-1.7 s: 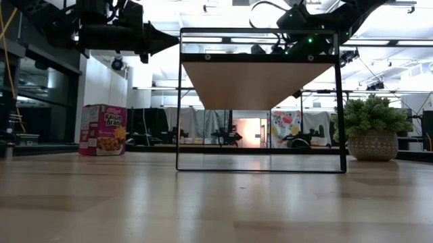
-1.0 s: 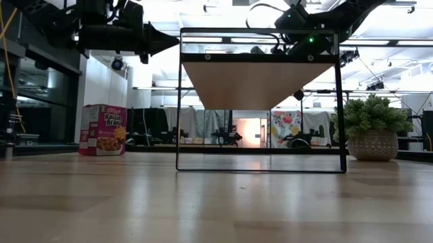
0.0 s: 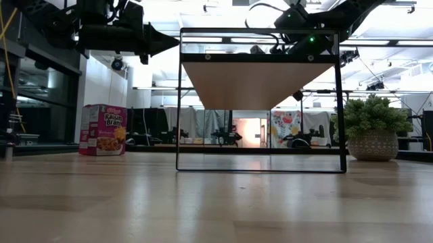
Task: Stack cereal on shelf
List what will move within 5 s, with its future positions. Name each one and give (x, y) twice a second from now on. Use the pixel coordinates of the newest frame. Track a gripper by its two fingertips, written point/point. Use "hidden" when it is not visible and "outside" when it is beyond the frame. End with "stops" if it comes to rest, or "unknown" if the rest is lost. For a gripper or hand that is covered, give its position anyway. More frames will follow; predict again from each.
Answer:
robot's left gripper: (179, 42)/(179, 42) (177, 42)/(177, 42) (172, 39)/(172, 39) (172, 37)/(172, 37) (172, 37)/(172, 37) (172, 41)/(172, 41) (172, 36)/(172, 36) (172, 36)/(172, 36) (172, 35)/(172, 35) (172, 40)/(172, 40) (173, 51)/(174, 47)
robot's right gripper: (252, 94)/(252, 94) (260, 86)/(260, 86) (265, 68)/(265, 68) (252, 75)/(252, 75) (250, 78)/(250, 78) (259, 82)/(259, 82) (248, 73)/(248, 73) (247, 73)/(247, 73) (247, 72)/(247, 72) (252, 71)/(252, 71) (279, 56)/(279, 56)

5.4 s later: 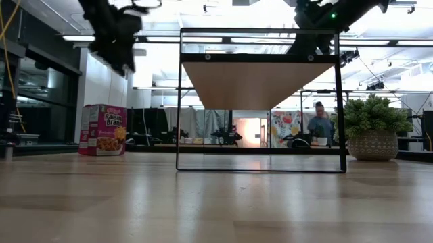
purple Raisin Bran cereal box: (107, 130) (107, 130) (107, 130) (108, 130) (109, 130) (109, 130) (109, 130) (132, 95) (173, 63) (219, 44) (221, 54)
robot's left gripper: (125, 74)/(133, 72) (112, 90)/(122, 92) (108, 104)/(118, 107) (109, 107)/(119, 110) (109, 106)/(118, 108) (109, 108)/(118, 111) (109, 110)/(117, 114) (131, 93)/(134, 93) (174, 23)/(174, 21) (217, 33)/(215, 34) (221, 45)/(219, 46)

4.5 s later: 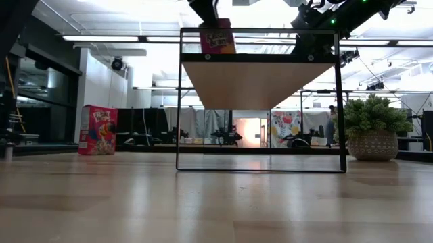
purple Raisin Bran cereal box: (219, 44) (221, 54) (224, 61) stops
robot's left gripper: (217, 33)/(215, 34) (221, 45)/(219, 46) (223, 45)/(221, 45) (215, 32)/(214, 33) (204, 32)/(205, 32) (198, 69)/(198, 69) (209, 67)/(209, 67) (209, 76)/(209, 76) (212, 80)/(212, 80) stops
robot's right gripper: (282, 67)/(282, 67) (282, 67)/(282, 67) (282, 67)/(282, 67) (282, 67)/(282, 67) (263, 54)/(263, 54) (250, 60)/(250, 60) (242, 68)/(242, 68) (238, 65)/(238, 65) (237, 64)/(237, 64) stops

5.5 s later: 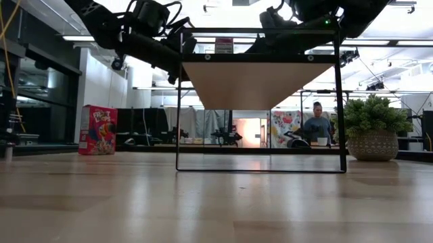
robot's left gripper: (212, 78)/(212, 78) (211, 75)/(211, 75) (183, 58)/(183, 58) (175, 38)/(175, 38) (175, 39)/(175, 39) (175, 38)/(175, 38) (175, 38)/(175, 38) (175, 39)/(175, 39) stops
robot's right gripper: (235, 62)/(235, 62) (235, 62)/(235, 62) (244, 59)/(244, 59) outside outside/(325, 11) outside outside outside outside outside outside

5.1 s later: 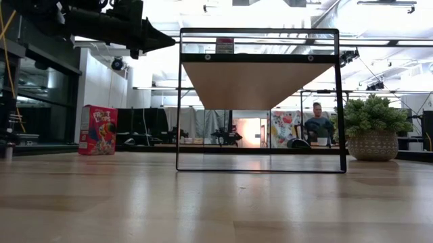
purple Raisin Bran cereal box: hidden hidden hidden hidden hidden (286, 34) (271, 42) (254, 53) (254, 55) (257, 57) (264, 62)
robot's right gripper: outside outside outside outside outside (286, 19)/(296, 26) (270, 29)/(279, 33) (250, 42)/(259, 45) (250, 43)/(259, 46) (251, 46)/(260, 49) (253, 58)/(267, 61)

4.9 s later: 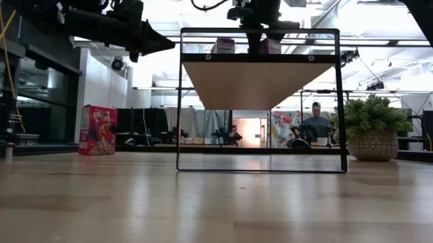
purple Raisin Bran cereal box: (265, 61) (262, 63) (262, 63) (262, 63) (262, 63) (261, 63) (259, 62) (254, 61) (251, 60) stops
robot's left gripper: (174, 45)/(174, 45) (175, 45)/(175, 45) (175, 41)/(175, 41) (175, 46)/(175, 46) (191, 58)/(191, 58) (208, 68)/(208, 68) (208, 73)/(208, 73) (208, 71)/(208, 71) (209, 69)/(209, 69) (208, 72)/(208, 72) (199, 73)/(199, 73)
robot's right gripper: (253, 59)/(266, 61) (241, 55)/(256, 58) (249, 24)/(262, 29) (296, 21)/(296, 21) (297, 55)/(297, 55) (283, 74)/(283, 74) (268, 78)/(268, 78) (261, 78)/(261, 78) (261, 73)/(261, 73) (261, 66)/(261, 66) (261, 57)/(261, 57)

